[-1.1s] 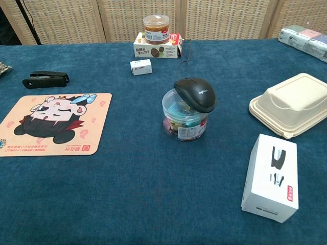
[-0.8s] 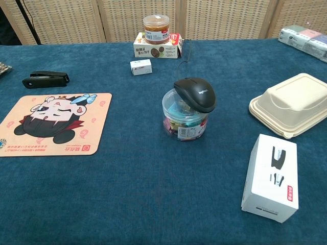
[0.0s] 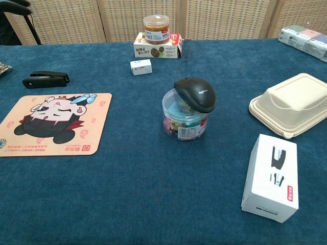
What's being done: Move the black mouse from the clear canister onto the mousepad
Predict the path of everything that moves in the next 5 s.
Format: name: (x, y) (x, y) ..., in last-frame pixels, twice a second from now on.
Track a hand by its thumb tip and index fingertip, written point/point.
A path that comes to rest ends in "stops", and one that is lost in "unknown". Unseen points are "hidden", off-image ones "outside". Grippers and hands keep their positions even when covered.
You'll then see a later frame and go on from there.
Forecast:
black wired mouse: (195, 95) (195, 95) (195, 95) (195, 95) (196, 95) (200, 92) (191, 81) (134, 65) (67, 83) (54, 110) (53, 118)
five-fingered robot hand: (0, 69)/(31, 12) (86, 87)/(144, 32) (144, 96)/(206, 55) (171, 99)/(231, 67) (182, 101)/(232, 79) (189, 97)/(226, 87) (181, 89)/(215, 79) (122, 74)/(159, 62) (56, 93)/(90, 81) (43, 117)/(75, 107) (42, 125)/(74, 115)

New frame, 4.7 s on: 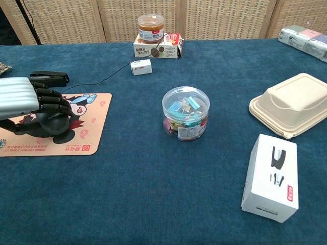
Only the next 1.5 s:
five-fingered robot hand: (41, 124)/(74, 115) (42, 125)/(74, 115) (38, 126)/(75, 112) (20, 118)/(59, 90)

